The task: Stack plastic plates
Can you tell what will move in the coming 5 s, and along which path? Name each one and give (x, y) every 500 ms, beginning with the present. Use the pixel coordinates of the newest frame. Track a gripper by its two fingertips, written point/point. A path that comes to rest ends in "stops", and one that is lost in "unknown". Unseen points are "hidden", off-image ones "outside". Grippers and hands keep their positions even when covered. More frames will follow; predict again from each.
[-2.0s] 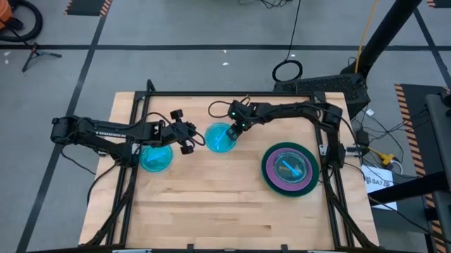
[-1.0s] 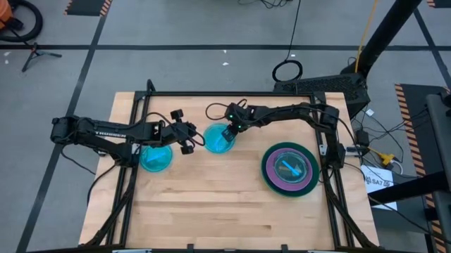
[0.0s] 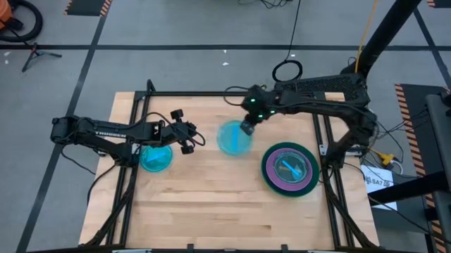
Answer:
translucent teal plate: (235, 138) (283, 164) (287, 164) stops
translucent teal plate: (156, 157) (156, 157) (156, 157) (156, 157) (156, 157) (156, 157) (176, 157) (181, 157) stops
robot's left gripper: (196, 127)/(196, 127) (197, 127)/(197, 127) (197, 127)/(197, 127) (174, 140)/(174, 140) (166, 148)/(166, 148) (171, 155)/(171, 155) (201, 155)/(201, 155) (189, 150)/(189, 150) (181, 137)/(182, 139) (181, 137)/(181, 143) (181, 142)/(181, 148)
robot's right gripper: (241, 122)/(241, 122) (287, 144)/(287, 144) (294, 148)/(296, 146) (265, 127)/(268, 123) stops

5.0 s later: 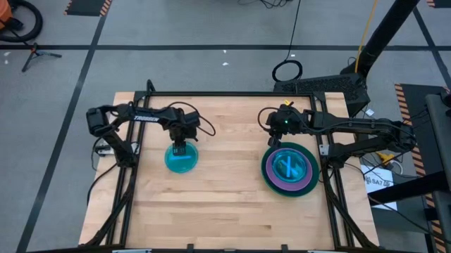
translucent teal plate: (181, 157) (181, 157) (185, 155) (206, 141) (217, 133) (219, 129) (223, 128) (225, 130) stops
robot's left gripper: (181, 142)/(181, 148) (181, 143)/(181, 146) (180, 143)/(180, 143) (199, 129)/(199, 129) (207, 119)/(208, 119) (207, 119)/(207, 119) (211, 118)/(211, 118) (214, 120)/(214, 120) (214, 119)/(215, 120) (213, 117)/(216, 123) (212, 115)/(217, 124)
robot's right gripper: (263, 129)/(265, 124) (263, 129)/(265, 124) (263, 129)/(265, 124) (256, 131)/(258, 127) (237, 138)/(238, 133) (234, 130)/(237, 123) (235, 127)/(239, 122) stops

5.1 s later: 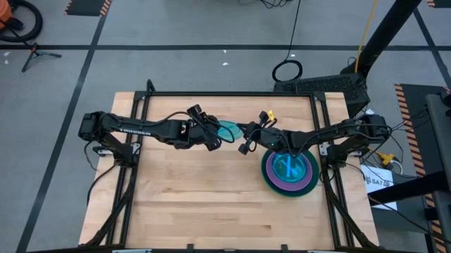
translucent teal plate: (226, 131) (227, 130) (230, 129) (240, 122) (252, 135) (269, 147) (285, 159) (288, 162) stops
robot's left gripper: (212, 115)/(217, 124) (212, 114)/(218, 125) (213, 115)/(218, 127) (206, 110)/(211, 122) (196, 110)/(202, 121) (194, 111)/(200, 122) (195, 114)/(202, 126) (196, 122)/(201, 134) (193, 130)/(197, 143) (186, 131)/(190, 144) (177, 124)/(181, 136)
robot's right gripper: (237, 124)/(237, 124) (237, 125)/(237, 124) (241, 123)/(241, 123) (250, 117)/(250, 116) (262, 124)/(263, 124) (293, 143)/(293, 143) (295, 146)/(297, 143) (297, 145)/(300, 141) (277, 138)/(277, 132) (274, 141)/(274, 135) (281, 139)/(281, 136)

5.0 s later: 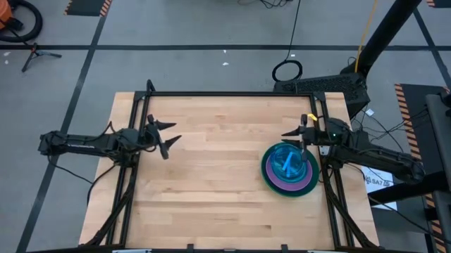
robot's left gripper: (177, 124)/(181, 136) (176, 126)/(179, 133) (180, 137)/(181, 138) (182, 139)/(182, 140) (181, 133)/(181, 134) stops
robot's right gripper: (281, 139)/(281, 136) (289, 135)/(289, 133) (286, 136)/(286, 133) (284, 136)/(284, 134) (285, 131)/(286, 129) (285, 129)/(286, 127) (285, 129)/(286, 127) (285, 129)/(286, 127) (285, 146)/(285, 144) (287, 152)/(288, 150) (284, 155)/(284, 154)

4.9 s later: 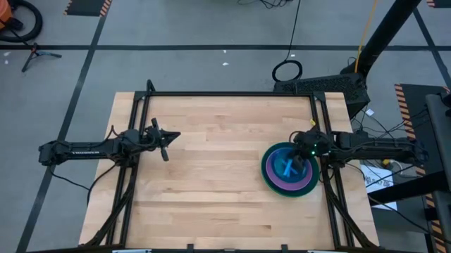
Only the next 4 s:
robot's right gripper: (286, 157)/(287, 155) (277, 149)/(277, 146) (285, 161)/(284, 158) stops

